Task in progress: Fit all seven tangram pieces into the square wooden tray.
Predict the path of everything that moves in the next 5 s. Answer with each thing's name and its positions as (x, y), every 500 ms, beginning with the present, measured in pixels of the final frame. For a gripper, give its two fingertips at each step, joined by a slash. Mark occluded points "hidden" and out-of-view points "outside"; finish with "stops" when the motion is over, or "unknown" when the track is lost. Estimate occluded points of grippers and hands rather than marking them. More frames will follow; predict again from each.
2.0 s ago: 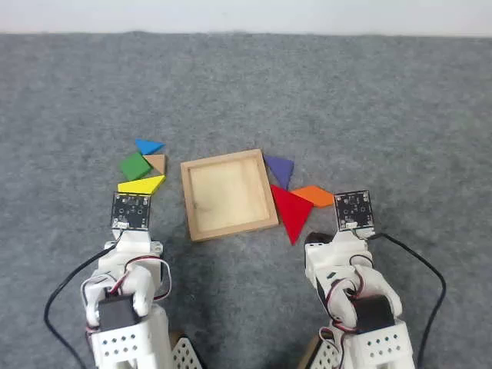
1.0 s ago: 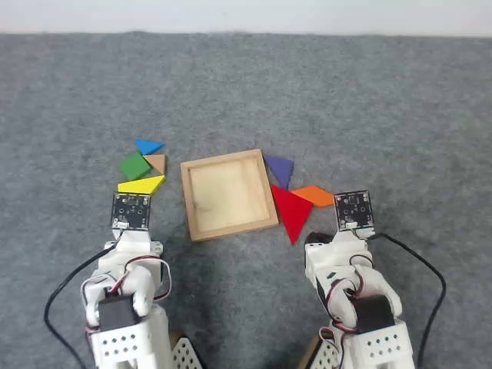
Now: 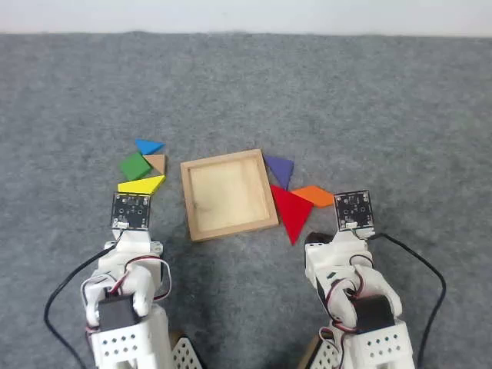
left gripper: (129, 248)/(137, 248) (129, 248)/(137, 248) (129, 248)/(137, 248) (135, 247)/(143, 248) (91, 187)/(101, 192) (96, 165)/(109, 167) (104, 173)/(126, 180) (112, 181)/(144, 194) (119, 189)/(159, 208) (120, 191)/(154, 216) (120, 191)/(151, 220)
right gripper: (311, 237)/(321, 236) (311, 237)/(321, 236) (311, 237)/(321, 236) (298, 241)/(307, 240) (314, 245)/(322, 243) stops

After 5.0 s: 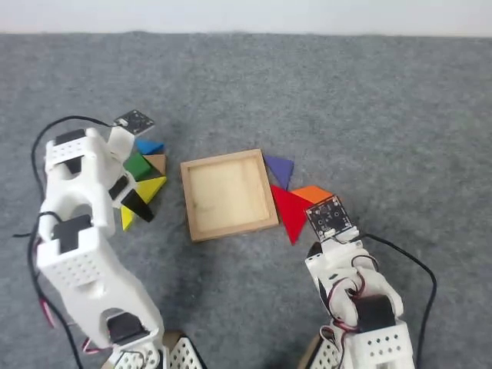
large yellow triangle: (137, 198) (137, 197) (137, 197) (138, 196) (139, 196) (138, 200) (137, 208) (142, 209) (171, 195) (203, 191) (201, 200)
left gripper: (120, 191)/(151, 220) (120, 191)/(151, 218) (120, 190)/(151, 217) (123, 187)/(153, 214) (127, 185)/(156, 210) (126, 188)/(150, 215) (125, 195)/(149, 223) (131, 196)/(155, 224) (161, 181)/(176, 211) (197, 174)/(193, 207) (202, 182)/(189, 214)

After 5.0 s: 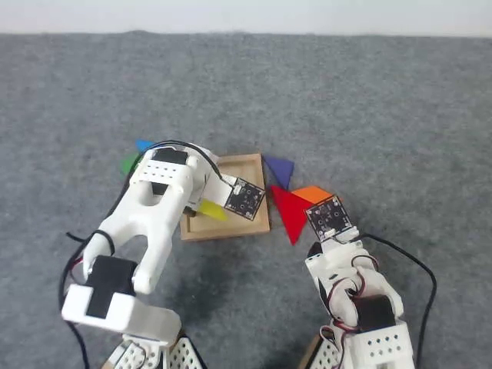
large yellow triangle: (201, 200) (200, 209) (200, 214) (204, 213) (209, 211) (201, 188) (181, 195) (188, 195) stops
left gripper: (202, 182)/(189, 214) (206, 193)/(185, 222) (210, 200)/(184, 227) (213, 199)/(188, 226) (218, 198)/(191, 224) (210, 175)/(184, 204) (200, 191)/(165, 199) (208, 195)/(173, 198) (209, 195)/(174, 199) (209, 195)/(174, 199) (212, 196)/(170, 201)

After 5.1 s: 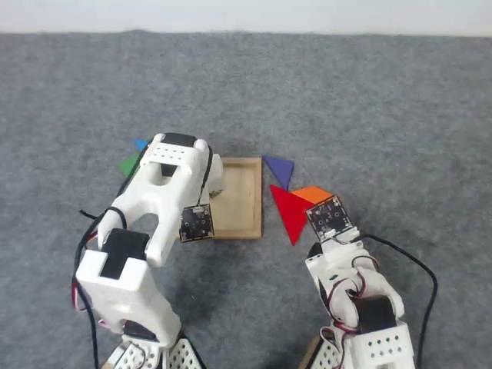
left gripper: (212, 196)/(169, 201) (211, 192)/(166, 198) (178, 180)/(142, 198) (133, 186)/(132, 238) (137, 244)/(159, 287) (132, 215)/(177, 244) (127, 191)/(162, 206) (135, 176)/(148, 177) (168, 179)/(176, 180) (173, 178)/(181, 179) (178, 177)/(185, 178)

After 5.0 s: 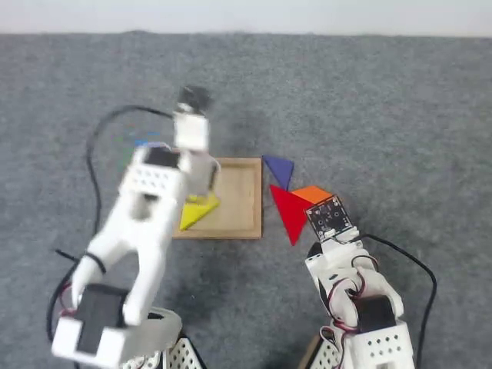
left gripper: (178, 177)/(185, 178) (182, 198)/(190, 200) (167, 188)/(175, 190) (167, 196)/(175, 198) (179, 198)/(187, 200) (185, 203)/(192, 205) (180, 209)/(188, 211) (189, 208)/(196, 211) (141, 197)/(149, 198) (118, 209)/(126, 209) (118, 215)/(127, 217)
right gripper: (316, 244)/(324, 242) (316, 244)/(324, 242) (316, 244)/(324, 242) (316, 244)/(324, 242) (316, 244)/(324, 242) (316, 244)/(324, 242) (316, 244)/(324, 242) (316, 244)/(324, 242) (328, 245)/(337, 243) (314, 234)/(323, 231) (298, 218)/(307, 214)

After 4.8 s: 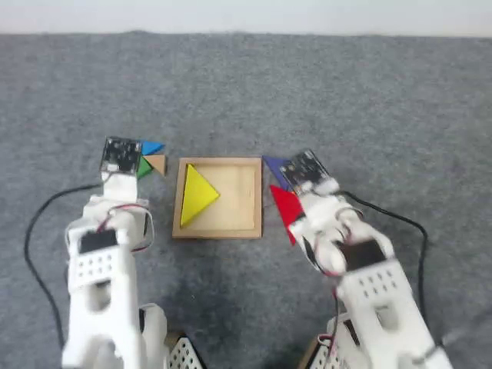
left gripper: (117, 211)/(125, 212) (121, 222)/(129, 223) (122, 224)/(130, 226) stops
right gripper: (303, 219)/(311, 215) (291, 217)/(300, 213) (287, 215)/(305, 205) (284, 215)/(312, 199) (281, 218)/(314, 197) (280, 218)/(315, 196) (281, 215)/(315, 194) (281, 214)/(315, 193) (281, 217)/(315, 196) stops

